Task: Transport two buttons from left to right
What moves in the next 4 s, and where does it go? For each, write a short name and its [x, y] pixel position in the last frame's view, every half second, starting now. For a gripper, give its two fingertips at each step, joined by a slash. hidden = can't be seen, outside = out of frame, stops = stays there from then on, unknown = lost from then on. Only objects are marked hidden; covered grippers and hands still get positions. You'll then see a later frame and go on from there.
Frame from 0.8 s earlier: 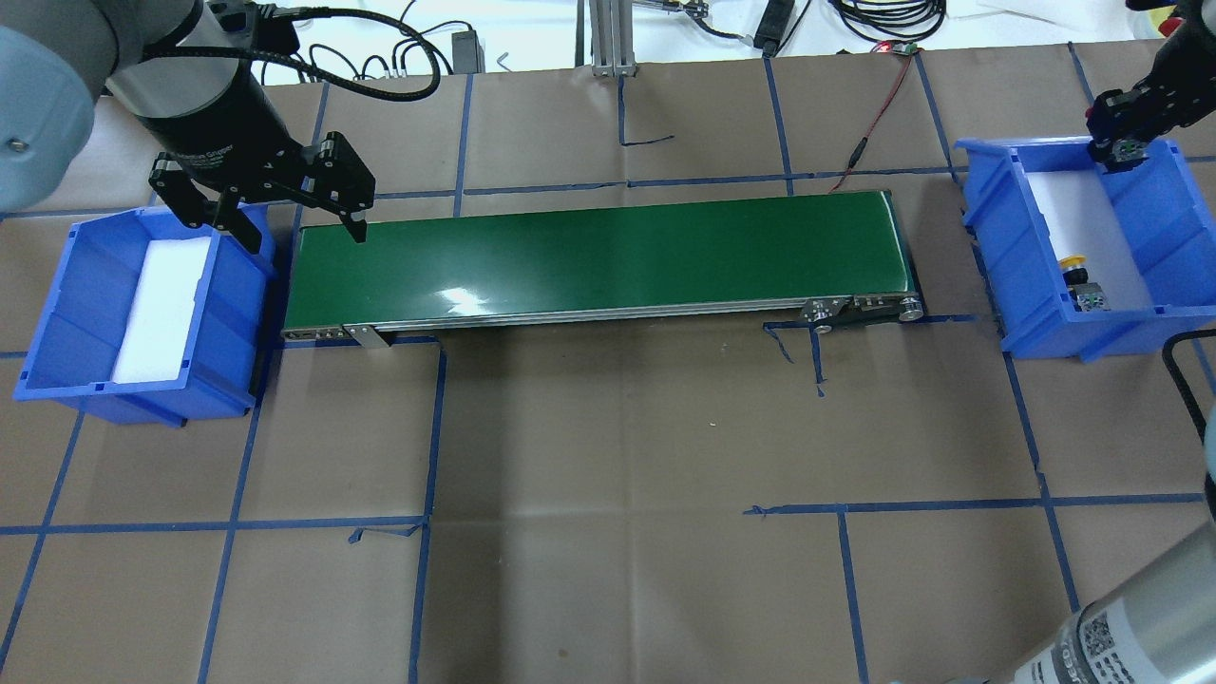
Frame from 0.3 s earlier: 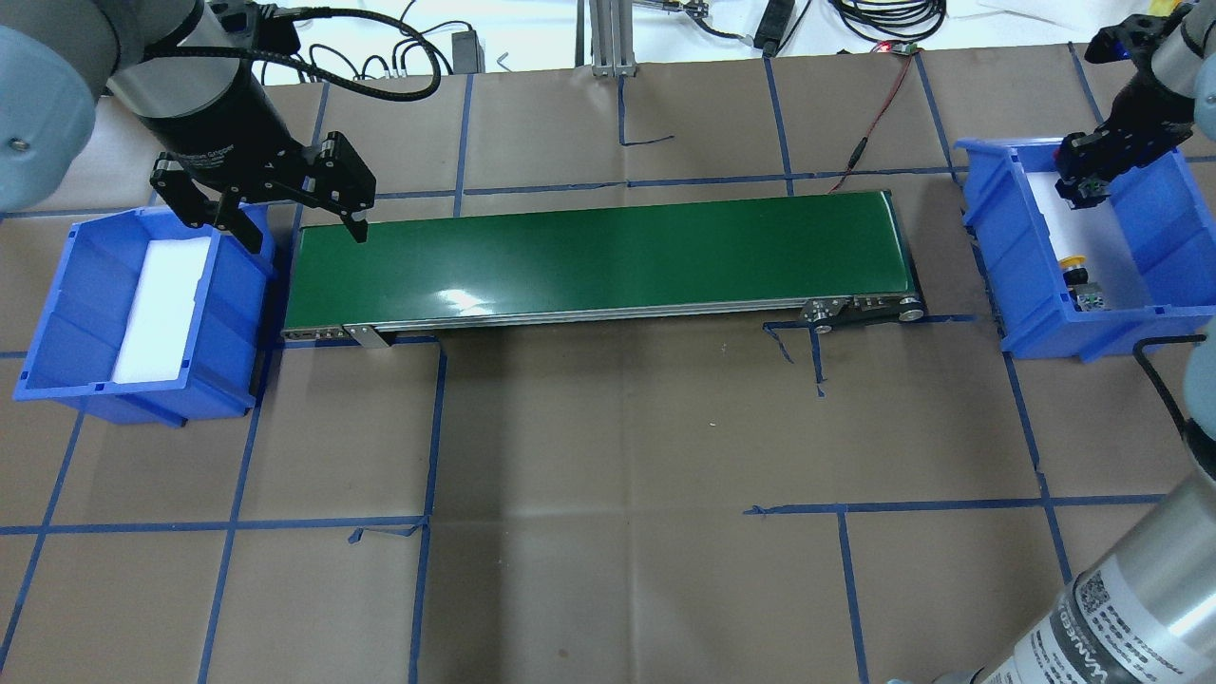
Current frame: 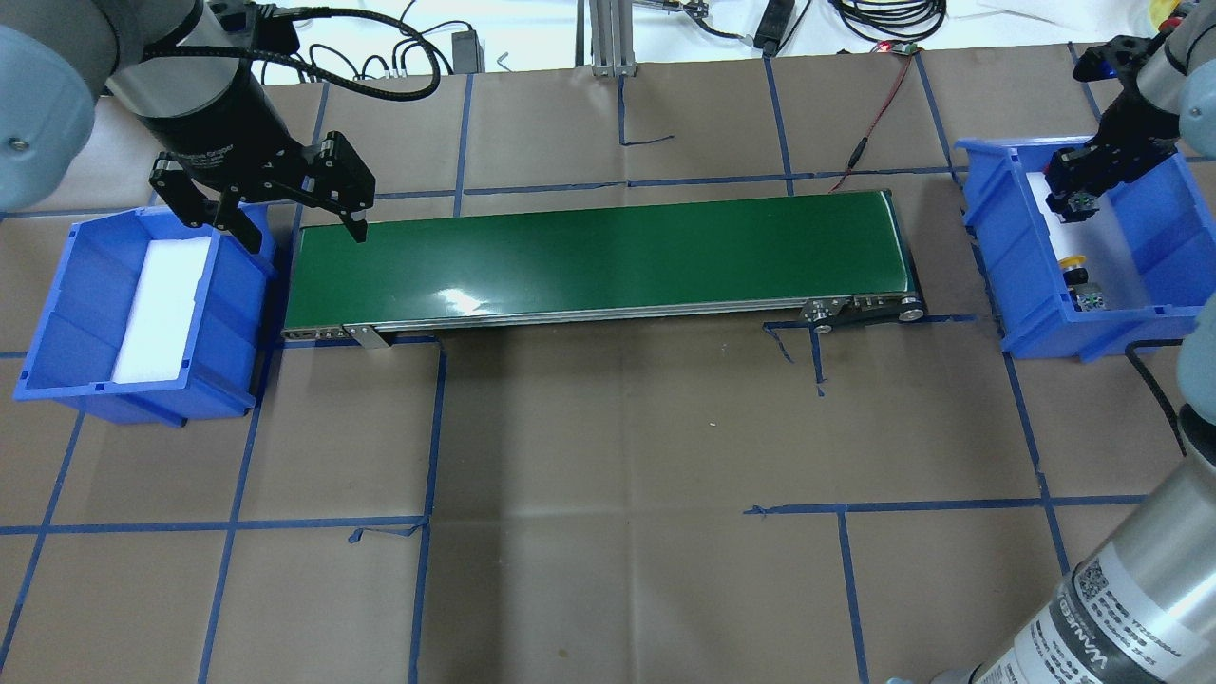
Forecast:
robot's right gripper: [1058, 203]/[1086, 198] [1058, 217]/[1086, 213] [1052, 218]/[1085, 214] [1040, 208]/[1092, 202] [1064, 173]/[1130, 164] [1108, 116]/[1193, 100] [1013, 126]/[1107, 124] [887, 190]/[987, 186] [831, 224]/[935, 220]

